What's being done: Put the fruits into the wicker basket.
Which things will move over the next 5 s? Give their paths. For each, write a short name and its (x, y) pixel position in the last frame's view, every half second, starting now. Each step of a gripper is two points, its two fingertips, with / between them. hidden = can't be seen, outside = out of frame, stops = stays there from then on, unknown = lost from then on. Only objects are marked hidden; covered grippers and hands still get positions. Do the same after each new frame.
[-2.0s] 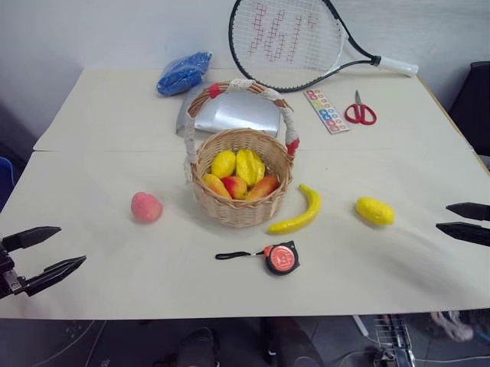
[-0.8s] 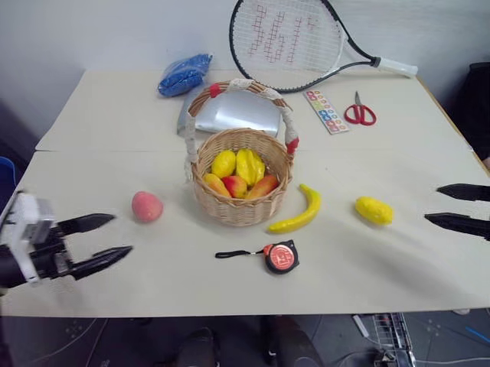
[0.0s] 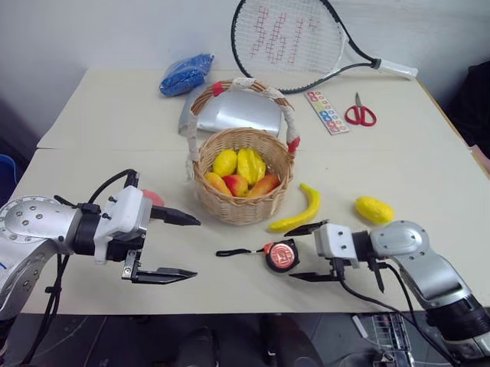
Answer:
black and orange tape measure: (280, 258) (277, 252) (352, 225) (444, 220) (438, 216) (446, 223) (446, 223) (446, 224) (447, 225) (446, 223) hidden
pink peach: (147, 207) (147, 207) (154, 204) (147, 206) (145, 207) (154, 202) (151, 200) (153, 195) (187, 182) (243, 161) (256, 164)
yellow lemon: (374, 210) (371, 209) (379, 213) (373, 210) (372, 208) (381, 215) stops
wicker basket: (242, 167) (240, 166) (249, 165) (242, 166) (240, 166) (250, 165) stops
left gripper: (201, 223)/(198, 274) (211, 213)/(207, 263) (229, 171)/(227, 222) (243, 165)/(241, 218) (212, 158)/(221, 203) (113, 180)/(148, 196) (135, 187)/(164, 199) (147, 185)/(173, 199) (182, 174)/(207, 191) (237, 158)/(260, 176) (234, 142)/(253, 174)
right gripper: (283, 235)/(288, 275) (269, 238)/(274, 267) (344, 214)/(345, 240) (441, 208)/(427, 223) (432, 194)/(409, 209) (336, 144)/(335, 189) (316, 154)/(316, 202) (320, 149)/(315, 194) (332, 152)/(321, 193) (349, 161)/(332, 199) (364, 185)/(344, 217)

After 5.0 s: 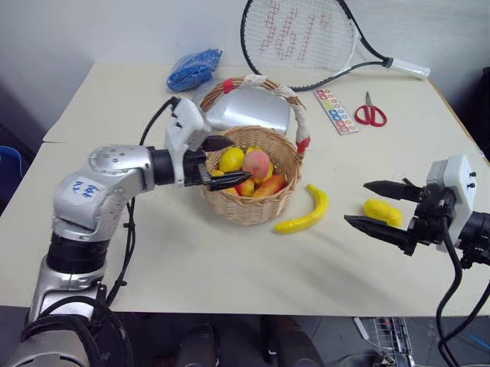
pink peach: (256, 164) (258, 164) (252, 163) (250, 163) (247, 163) (247, 162) (246, 161) (248, 161) (253, 161) stops
yellow banana: (309, 214) (309, 214) (305, 213) (318, 232) (332, 226) (296, 201) (253, 183) (231, 171) (237, 173) stops
yellow lemon: (382, 213) (382, 213) (379, 211) (376, 209) (374, 209) hidden hidden (375, 208) (381, 209) (381, 209) (335, 183)
wicker basket: (250, 164) (253, 163) (247, 162) (244, 162) (242, 162) (241, 161) (239, 160) (243, 160) (249, 160) stops
left gripper: (234, 142)/(253, 174) (179, 162)/(185, 196) (220, 160)/(217, 205) (226, 155)/(223, 200) (224, 150)/(224, 193) (214, 141)/(217, 185) (207, 140)/(212, 183) (209, 136)/(214, 181) (224, 141)/(224, 185) (233, 141)/(234, 187) (223, 136)/(227, 182)
right gripper: (364, 185)/(344, 217) (381, 219)/(359, 244) (337, 195)/(309, 203) (318, 196)/(297, 209) (328, 195)/(305, 202) (286, 160)/(272, 178) (255, 133)/(239, 165) (283, 138)/(265, 177) (416, 194)/(388, 214) (394, 187)/(366, 203) (345, 167)/(319, 183)

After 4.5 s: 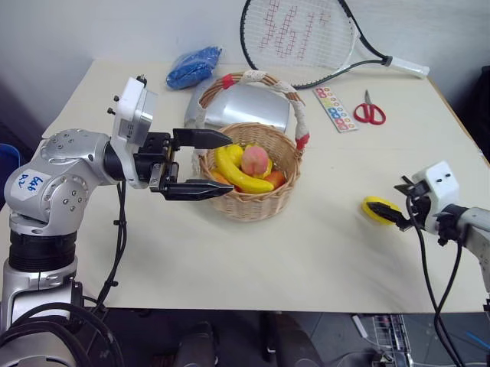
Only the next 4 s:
pink peach: (253, 161) (253, 161) (253, 161) (251, 158) (247, 160) (251, 159) (263, 154) (329, 140) (381, 137)
yellow banana: (237, 173) (236, 172) (236, 171) (237, 167) (232, 171) (236, 171) (249, 163) (314, 148) (364, 145)
yellow lemon: (381, 209) (335, 183) (289, 156) (274, 166) (274, 168) (277, 168) (288, 164) (347, 158) (398, 159)
wicker basket: (249, 160) (248, 160) (248, 160) (247, 157) (243, 160) (247, 160) (263, 153) (341, 141) (394, 141)
left gripper: (233, 141)/(234, 187) (223, 136)/(227, 182) (214, 132)/(221, 177) (208, 131)/(217, 177) (206, 131)/(214, 177) (208, 125)/(216, 171) (208, 124)/(216, 170) (213, 127)/(220, 171) (218, 125)/(224, 169)
right gripper: (394, 187)/(366, 203) (345, 167)/(319, 183) (297, 148)/(273, 163) (279, 145)/(253, 165) (368, 144)/(343, 162) (311, 126)/(284, 138) (322, 122)/(304, 124) (404, 122)/(386, 123) (459, 132)/(440, 134)

